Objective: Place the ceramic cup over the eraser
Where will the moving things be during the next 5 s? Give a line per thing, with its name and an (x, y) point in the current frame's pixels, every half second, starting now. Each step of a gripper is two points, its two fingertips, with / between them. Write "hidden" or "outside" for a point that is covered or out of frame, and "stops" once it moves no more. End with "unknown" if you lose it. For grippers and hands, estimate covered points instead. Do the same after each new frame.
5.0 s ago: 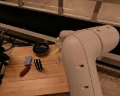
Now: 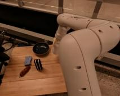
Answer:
white ceramic cup: (57, 49) (55, 50) (53, 50) (51, 51) (49, 52) (47, 53) (45, 54) (43, 55) (41, 55) (39, 56) (37, 57)
robot's right gripper: (57, 47)/(58, 47) (54, 48)/(55, 48) (50, 49)/(51, 49) (48, 47)/(49, 47) (42, 48)/(43, 48) (40, 49)/(41, 49) (37, 51)/(38, 51) (36, 53)/(37, 53) (36, 55)/(37, 55) (39, 52)/(40, 52) (38, 53)/(39, 53)

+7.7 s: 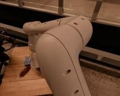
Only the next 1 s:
robot's right gripper: (36, 58)/(37, 58) (34, 59)/(38, 58) (32, 61)/(43, 57)

